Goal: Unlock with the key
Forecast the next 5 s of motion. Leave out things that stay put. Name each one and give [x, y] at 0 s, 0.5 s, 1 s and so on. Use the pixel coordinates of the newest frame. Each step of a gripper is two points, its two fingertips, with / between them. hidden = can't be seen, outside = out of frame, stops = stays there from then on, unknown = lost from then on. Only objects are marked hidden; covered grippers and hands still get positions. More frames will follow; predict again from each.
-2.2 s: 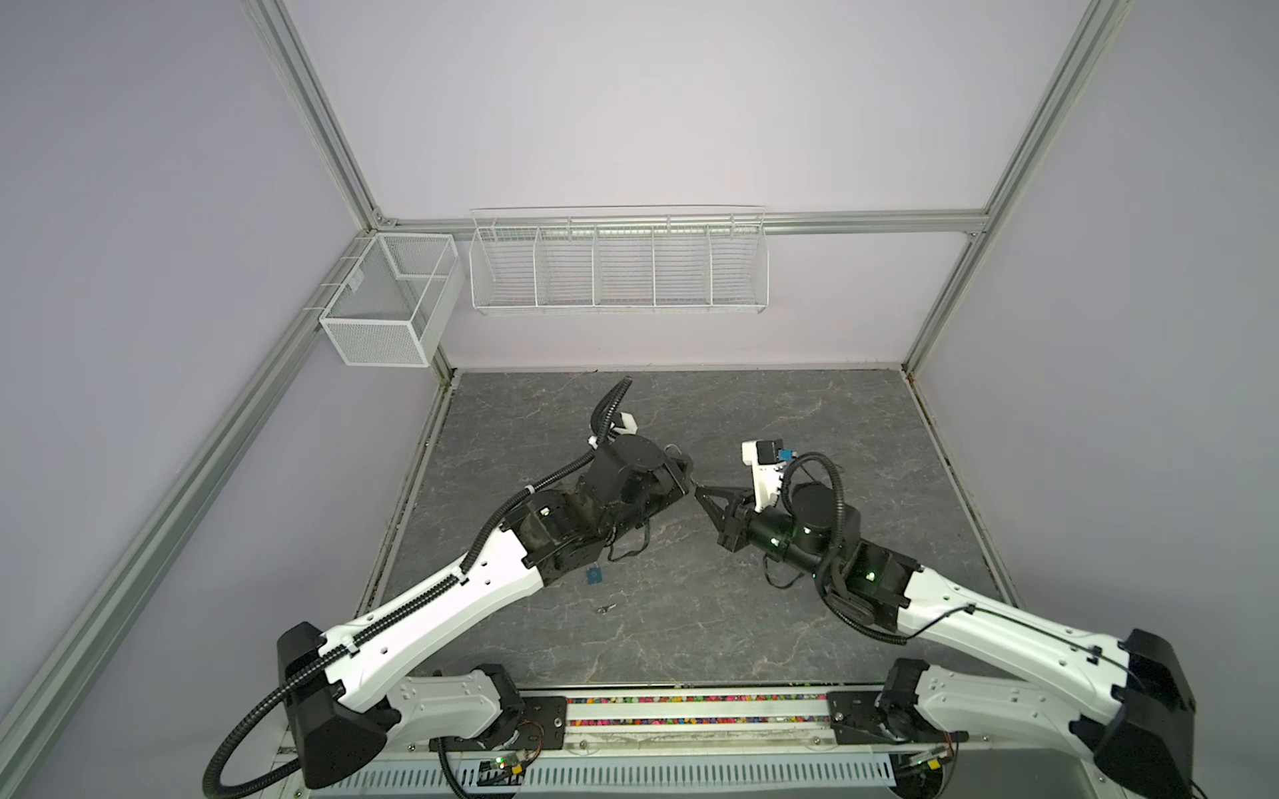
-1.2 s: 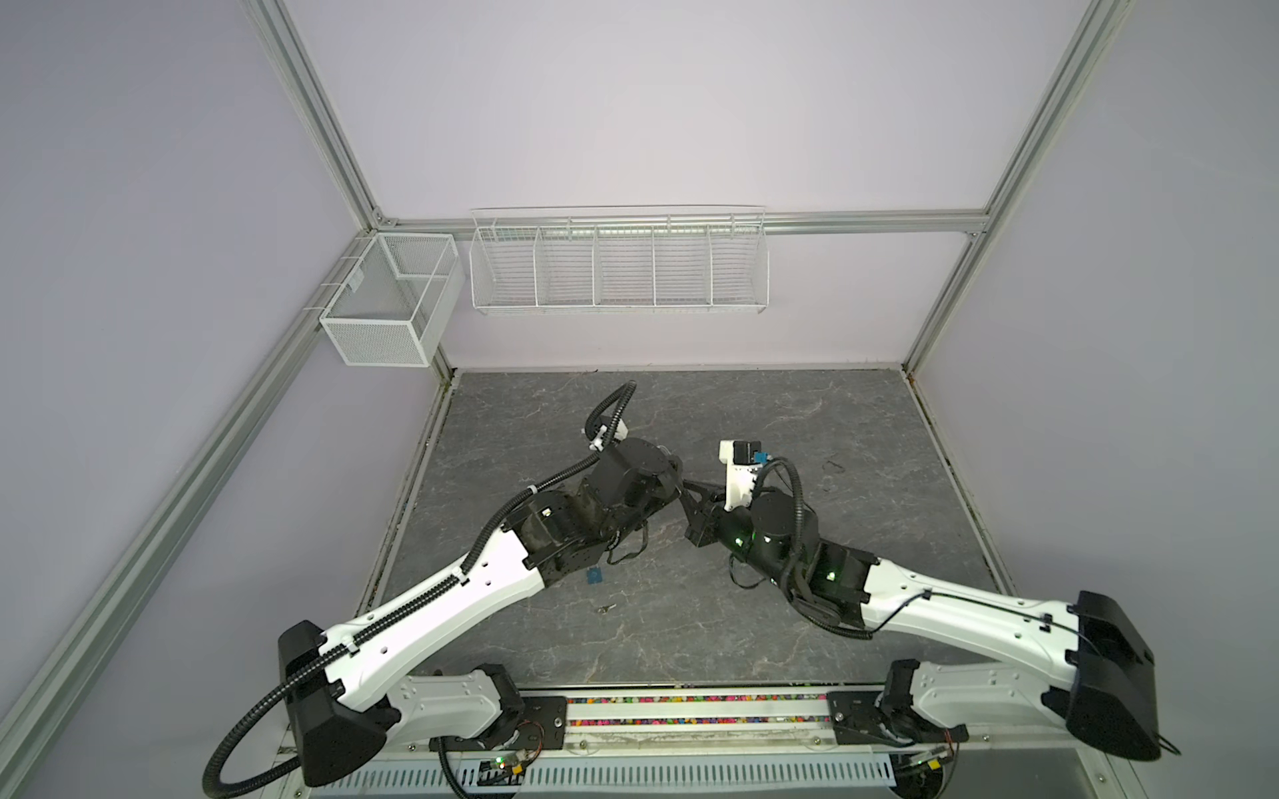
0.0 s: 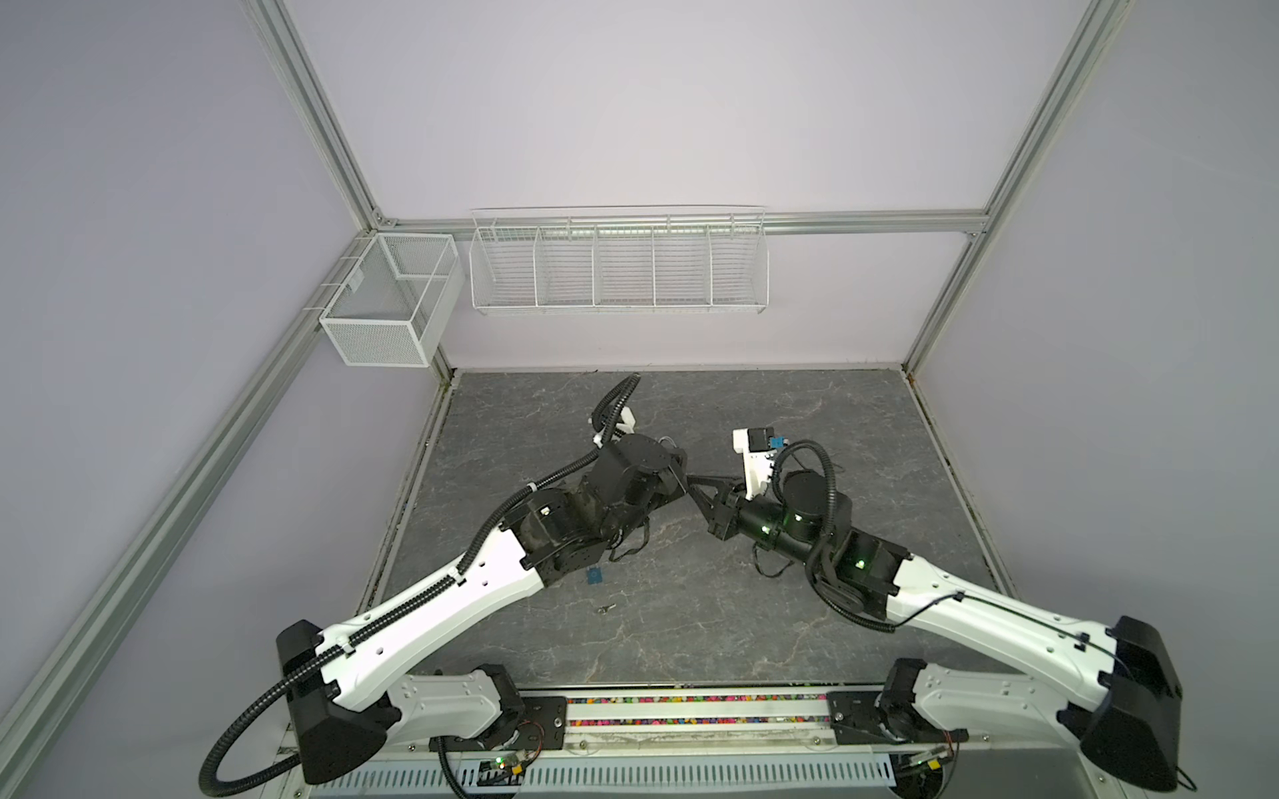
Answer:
black padlock: [671, 457] [669, 453] [670, 451] [671, 451] [668, 451] [664, 449] [664, 447] [656, 453] [645, 481] [654, 493] [655, 494]
left gripper: [671, 463]/[683, 457] [669, 459]/[681, 453] [668, 457]/[680, 451] [669, 457]/[681, 451] [667, 457]/[679, 451] [661, 455]/[675, 449] [661, 453]/[675, 447] [653, 461]/[667, 456] [636, 488]/[650, 486] [646, 497]/[659, 497] [645, 498]/[659, 498]
right gripper: [685, 475]/[683, 481] [681, 471]/[679, 477] [682, 469]/[680, 475] [685, 469]/[683, 475] [681, 467]/[679, 473] [677, 467]/[675, 473] [677, 465]/[675, 471] [688, 465]/[686, 471] [684, 457]/[682, 467] [661, 465]/[661, 481] [658, 463]/[660, 483]

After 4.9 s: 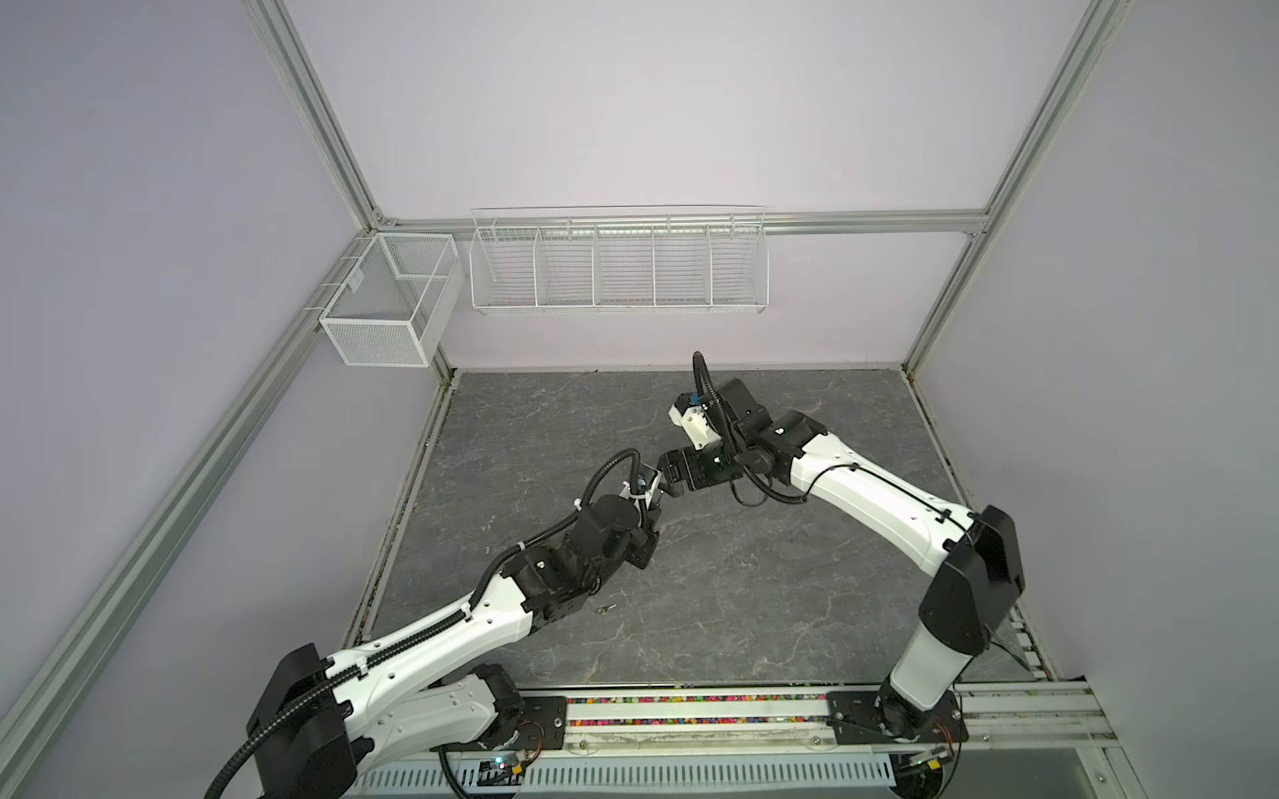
black padlock: [655, 493] [653, 495] [653, 495] hidden hidden hidden hidden hidden hidden [626, 501] [626, 501]
left gripper: [646, 497]/[659, 497] [643, 499]/[658, 499] [643, 501]/[658, 501] [634, 488]/[648, 488] [628, 493]/[642, 493] [621, 499]/[636, 499] [610, 501]/[641, 500] [592, 502]/[624, 504] [569, 503]/[589, 512] [542, 501]/[556, 519] [528, 503]/[542, 523]
right gripper: [658, 461]/[659, 481] [661, 467]/[664, 487] [679, 475]/[677, 491] [705, 455]/[703, 466] [715, 425]/[713, 433] [721, 412]/[719, 420] [722, 407]/[720, 415] [694, 458]/[696, 470] [648, 541]/[657, 562] [600, 595]/[616, 623] [590, 597]/[604, 620]

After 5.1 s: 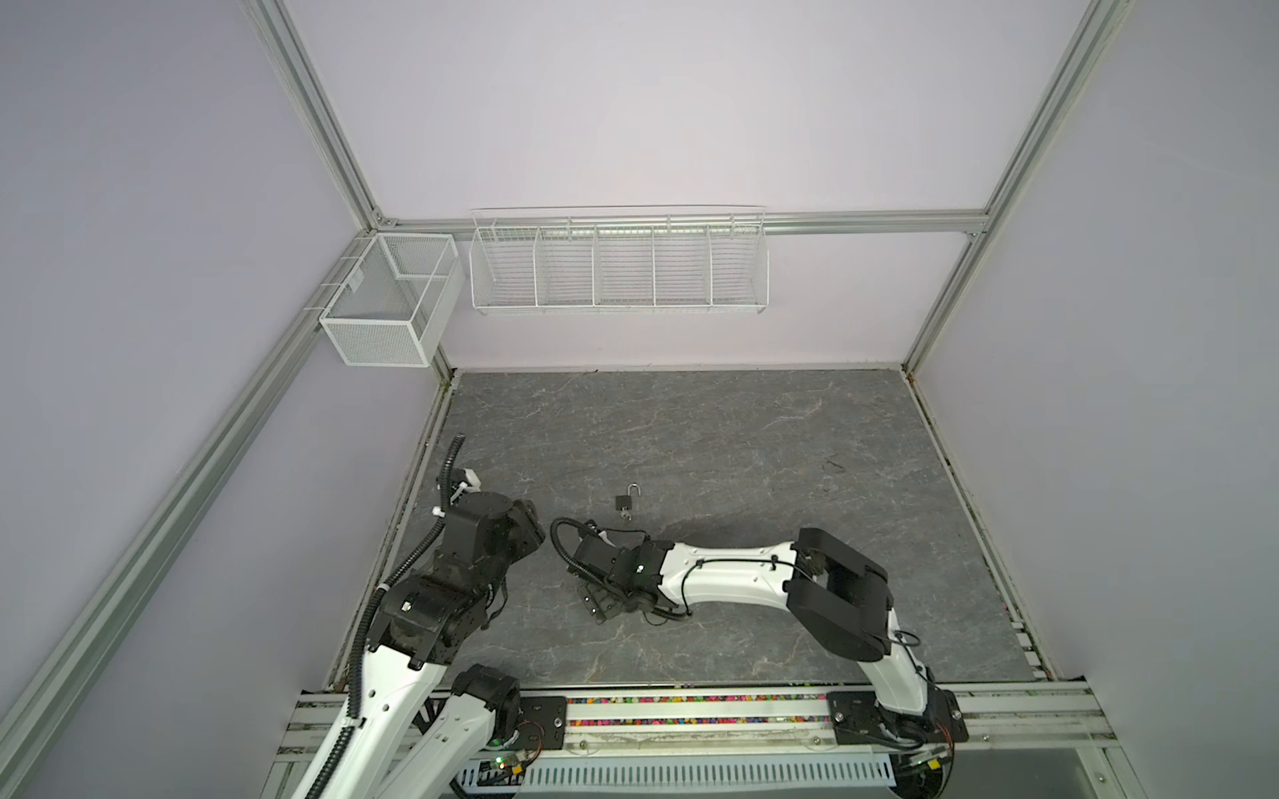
left gripper: [526, 503]/[540, 523] [528, 503]/[542, 521] [543, 500]/[556, 519] [548, 498]/[559, 518] [553, 498]/[563, 518] [558, 499]/[566, 519] [570, 498]/[575, 518] [576, 501]/[580, 522] [582, 503]/[586, 525] stops
right gripper: [588, 597]/[602, 619] [598, 605]/[604, 613] [618, 616]/[622, 622] [624, 614]/[628, 620] [630, 601]/[635, 607] [637, 588]/[641, 594] [652, 586]/[656, 592] [655, 595]/[659, 601] stops

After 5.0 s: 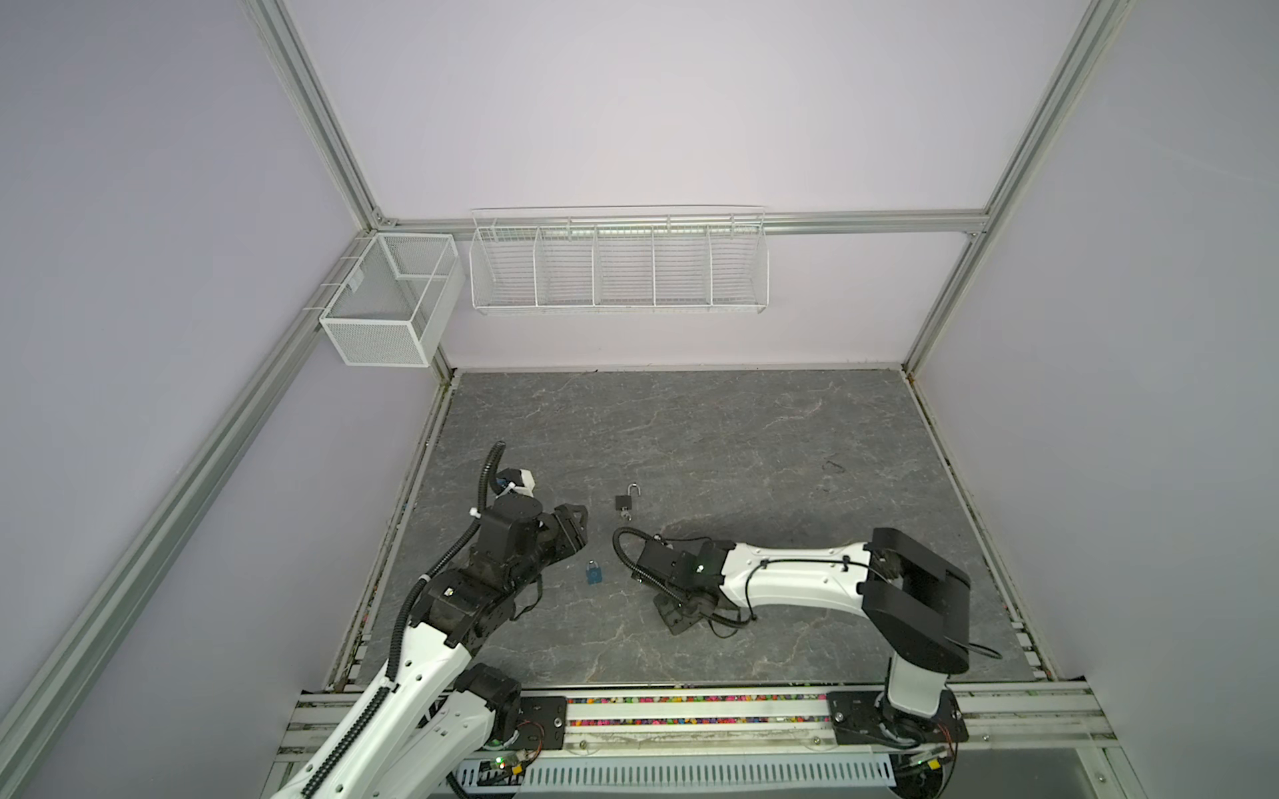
small silver key: hidden hidden hidden hidden [658, 531] [659, 523] [661, 519] [663, 514] [660, 493] [681, 492] [683, 493]
left gripper: [583, 507]/[586, 525] [583, 507]/[586, 525] [582, 510]/[587, 524] [595, 511]/[602, 521] [636, 509]/[643, 515] [652, 515]/[661, 521] [658, 509]/[661, 515] [660, 505]/[663, 511] [657, 484]/[660, 490] [679, 478]/[681, 484] [684, 480]/[686, 486]
right gripper: [653, 599]/[658, 605] [653, 599]/[658, 605] [656, 586]/[659, 592] [659, 565]/[660, 571] [664, 529]/[664, 535] [664, 521]/[664, 527] [664, 521]/[664, 527] [670, 516]/[670, 525] [684, 501]/[683, 509] stops

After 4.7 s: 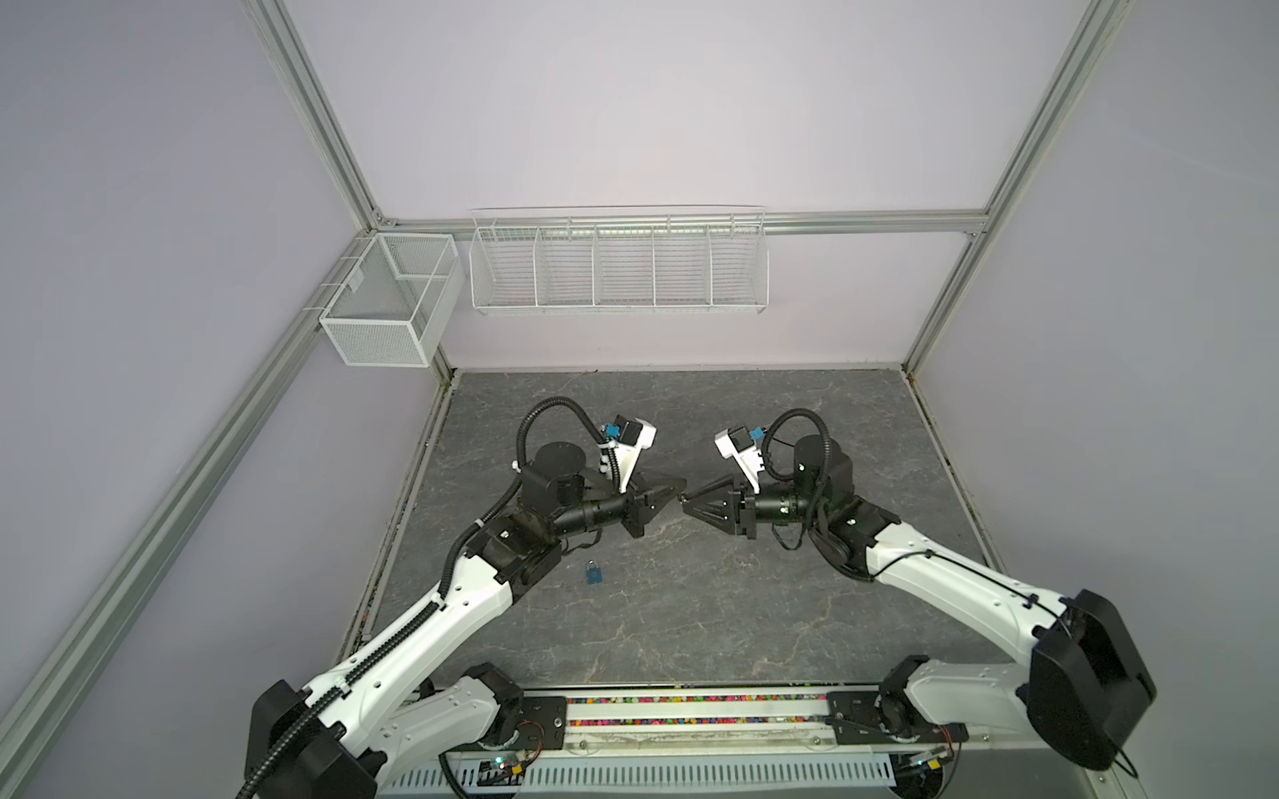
small silver key: [683, 493] [683, 493] [683, 493] [683, 492] [683, 491] [682, 490] [680, 489] [681, 489] [683, 512] [685, 551] [687, 557]
left gripper: [683, 479]/[685, 485] [685, 481]/[687, 487] [685, 481]/[687, 487] [685, 480]/[687, 486] [685, 479]/[687, 485] [685, 477]/[687, 483] [682, 473]/[688, 480] [661, 467]/[673, 474] [624, 502]/[643, 506] [596, 570]/[626, 572] [586, 575]/[616, 577]
right gripper: [683, 497]/[681, 509] [681, 497]/[679, 508] [679, 497]/[677, 507] [679, 496]/[677, 504] [679, 495]/[677, 503] [678, 494]/[677, 500] [677, 493]/[677, 499] [682, 494]/[682, 500] [687, 518]/[687, 524] [687, 555]/[687, 561] [689, 561]/[689, 567]

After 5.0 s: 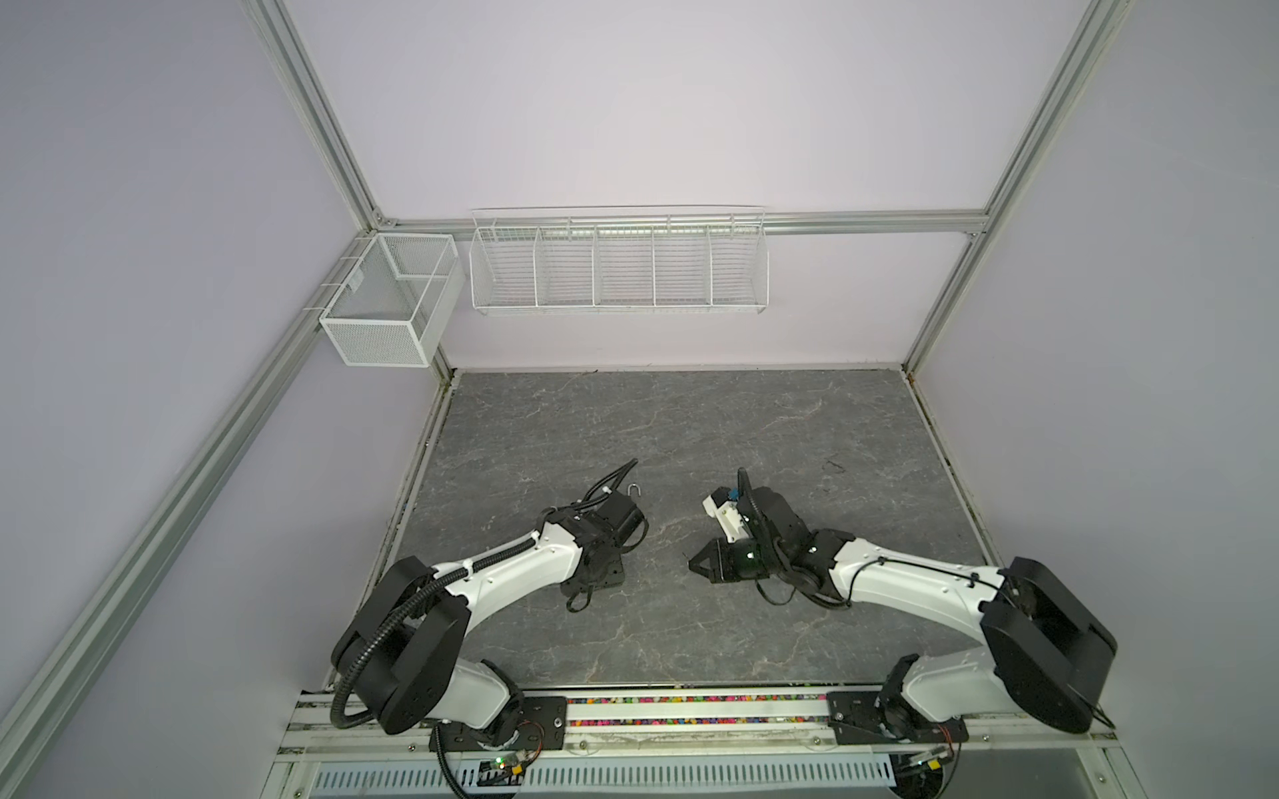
small silver key: [687, 557] [691, 559] [690, 558] [690, 557] [691, 545] [679, 538] [669, 528] [665, 517] hidden hidden hidden
left gripper: [586, 575]/[616, 577] [588, 575]/[608, 575] [588, 575]/[605, 575] [588, 573]/[604, 573] [616, 539]/[632, 539] [637, 519]/[652, 517] [653, 505]/[667, 501] stops
right gripper: [690, 561]/[690, 567] [693, 565]/[693, 571] [692, 562]/[692, 568] [691, 561]/[691, 567] [693, 549]/[693, 555] [680, 543]/[680, 549] [670, 533]/[669, 539] [667, 521]/[665, 527] stops

